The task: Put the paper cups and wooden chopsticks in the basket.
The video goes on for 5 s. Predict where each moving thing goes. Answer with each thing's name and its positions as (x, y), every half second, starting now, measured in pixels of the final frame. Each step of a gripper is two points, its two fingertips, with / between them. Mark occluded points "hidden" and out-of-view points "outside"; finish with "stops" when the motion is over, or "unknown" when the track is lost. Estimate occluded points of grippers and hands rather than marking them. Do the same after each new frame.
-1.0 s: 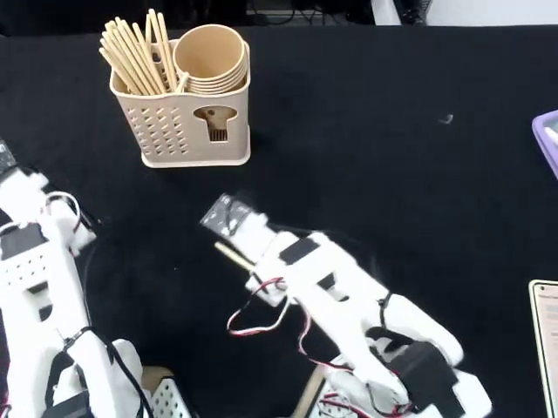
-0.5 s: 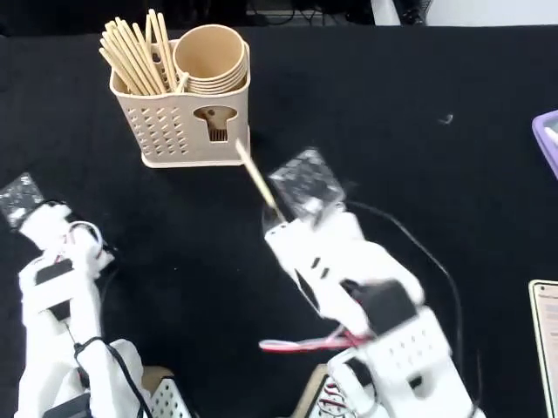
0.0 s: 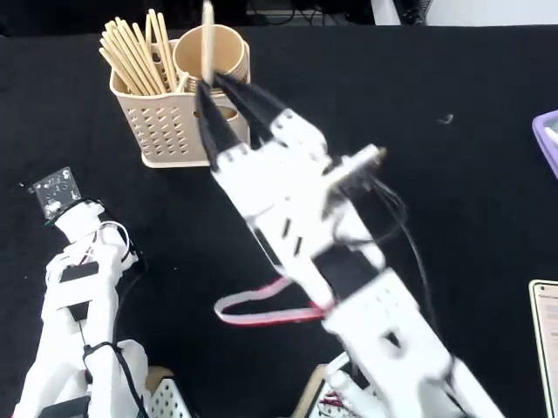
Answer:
wooden chopstick: (207, 71) hidden hidden (133, 82) stops
left gripper: (110, 270)/(117, 266) (110, 270)/(117, 266) (110, 270)/(117, 267) (113, 276)/(120, 273) (123, 294)/(130, 292) (130, 297)/(137, 296) (133, 301)/(140, 300) (135, 311)/(142, 310) (135, 316)/(142, 315) stops
right gripper: (201, 81)/(214, 75) (167, 59)/(180, 54) (144, 44)/(158, 38) (179, 60)/(199, 53) (261, 100)/(278, 97) (290, 155)/(303, 152) (324, 237)/(334, 235) (336, 292)/(345, 290) (336, 307)/(344, 305) stops

